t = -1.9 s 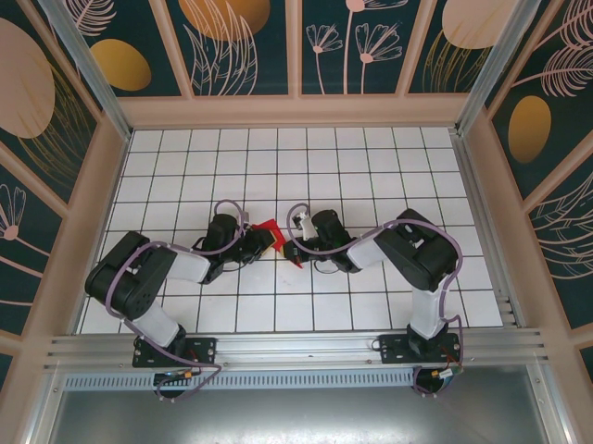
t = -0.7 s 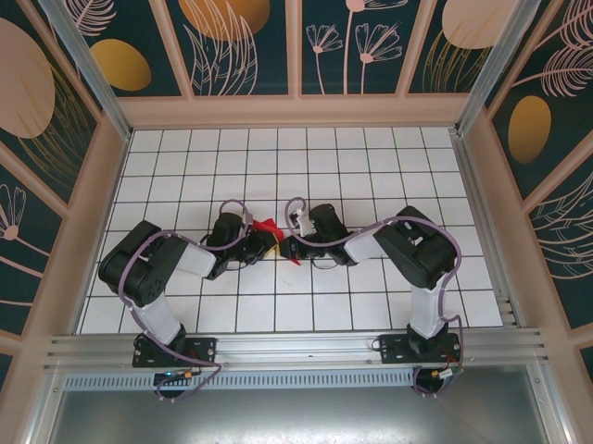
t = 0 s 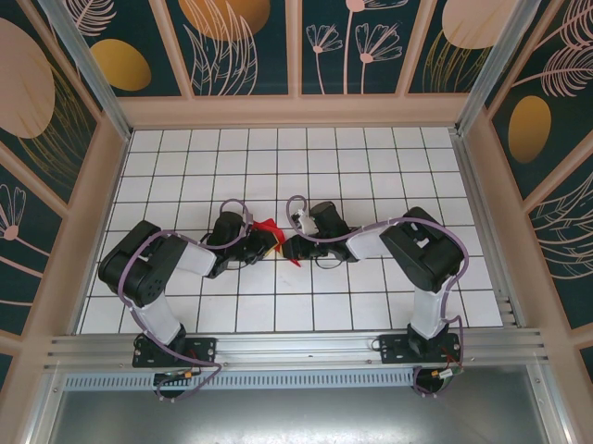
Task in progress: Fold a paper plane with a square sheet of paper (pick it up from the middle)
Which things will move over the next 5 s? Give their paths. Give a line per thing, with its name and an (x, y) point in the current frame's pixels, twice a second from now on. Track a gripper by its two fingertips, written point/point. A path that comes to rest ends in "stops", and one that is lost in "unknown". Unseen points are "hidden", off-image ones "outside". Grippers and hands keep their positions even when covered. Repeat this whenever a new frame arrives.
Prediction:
robot's right gripper: (281, 252)/(285, 252) (284, 252)/(285, 252) (287, 253)/(291, 253) (285, 252)/(289, 252) (284, 254)/(288, 254) (286, 255)/(286, 254) (286, 254)/(286, 254) (284, 254)/(287, 254) (290, 259)/(292, 259) (291, 260)/(293, 260) (294, 262)/(295, 263)

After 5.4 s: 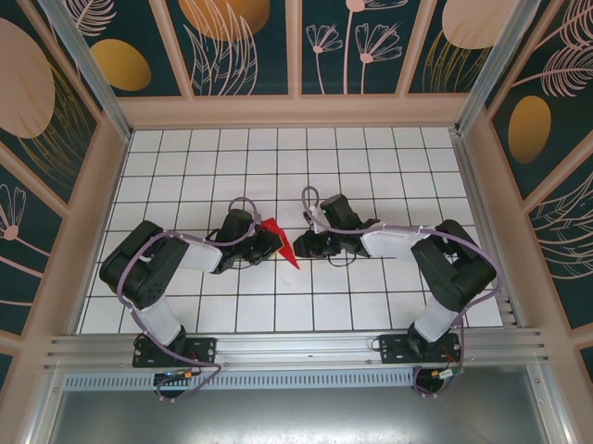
robot's left gripper: (280, 246)/(282, 244) (280, 247)/(282, 245) (279, 247)/(281, 245) (280, 247)/(280, 246) (279, 247)/(280, 246) (278, 246)/(278, 246) (278, 246)/(279, 245) (275, 230)/(279, 228) (267, 231)/(271, 229) (264, 232)/(268, 231) (248, 223)/(250, 222)
robot's right gripper: (293, 252)/(297, 252) (288, 252)/(288, 252) (287, 258)/(287, 258) (289, 261)/(290, 261) (297, 267)/(297, 267) (290, 254)/(290, 254) stops

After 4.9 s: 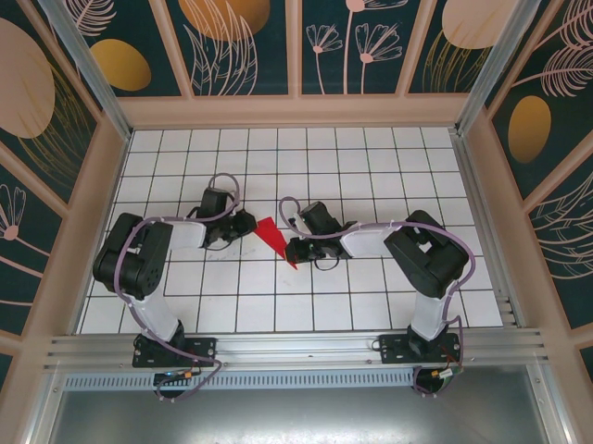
robot's left gripper: (251, 226)/(254, 224) (237, 211)/(238, 211) (267, 231)/(268, 230) (273, 241)/(274, 241) (259, 232)/(259, 232) (245, 221)/(246, 221) (262, 222)/(263, 221) (265, 235)/(265, 235) stops

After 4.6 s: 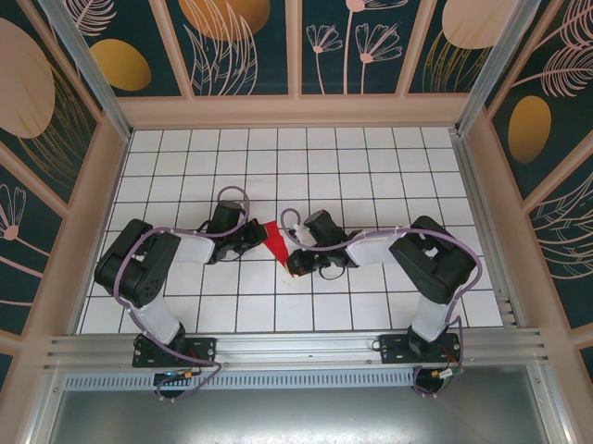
red folded paper: (275, 243) (276, 243) (276, 242) (276, 242) (277, 242) (277, 242) (278, 242) (278, 242) (287, 241) (301, 238) (316, 235)
robot's left gripper: (265, 235)/(266, 235) (266, 235)/(266, 234) (266, 235)/(266, 234) (266, 233)/(267, 232) (255, 223)/(274, 212) (267, 233)/(290, 228) (260, 239)/(277, 234) (264, 241)/(275, 237) (268, 237)/(268, 236) (288, 208)/(289, 208) (305, 231)/(305, 231)
robot's right gripper: (288, 268)/(288, 268) (274, 250)/(274, 250) (285, 265)/(285, 264) (301, 272)/(301, 272) (310, 233)/(325, 234) (325, 228)/(345, 233) (326, 231)/(345, 236) (326, 234)/(343, 239) (325, 231)/(342, 237) (333, 210)/(350, 216) (319, 222)/(328, 225)

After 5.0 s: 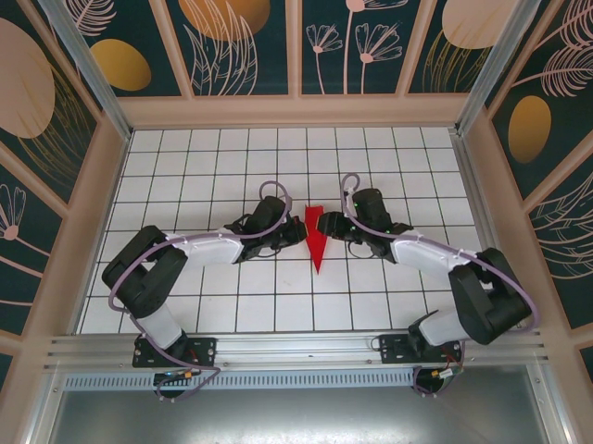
red folded paper: (316, 235) (316, 240) (316, 243) (317, 243) (316, 243) (317, 243) (317, 243) (316, 242) (317, 237) (318, 232) (315, 218)
robot's left gripper: (305, 231)/(305, 231) (305, 235)/(305, 235) (302, 242)/(302, 242) (301, 242)/(302, 242) (302, 242)/(302, 242) (303, 243)/(304, 242) (303, 243)/(303, 242) (293, 240)/(302, 237) (244, 232)/(269, 217) (237, 238)/(263, 224) (233, 241)/(259, 227)
robot's right gripper: (319, 223)/(327, 225) (316, 232)/(326, 234) (312, 241)/(324, 244) (314, 245)/(329, 248) (312, 248)/(322, 251) (310, 253)/(320, 255) (316, 249)/(320, 250) (319, 246)/(319, 246) (321, 236)/(323, 237) (320, 237)/(324, 237) (316, 224)/(317, 224)

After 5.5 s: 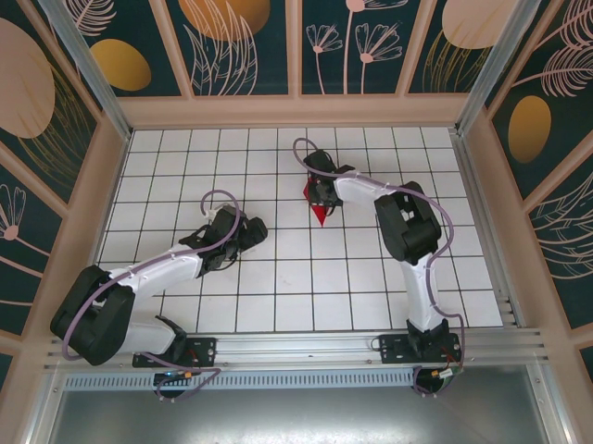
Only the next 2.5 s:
robot's left gripper: (232, 243)/(259, 229) (232, 243)/(259, 229) (216, 209)/(246, 196) (160, 209)/(191, 191) (135, 232)/(167, 214) (151, 212)/(184, 204)
robot's right gripper: (320, 199)/(324, 199) (319, 199)/(323, 199) (316, 183)/(329, 184) (385, 172)/(416, 185) (417, 214)/(447, 229) (412, 200)/(444, 209)

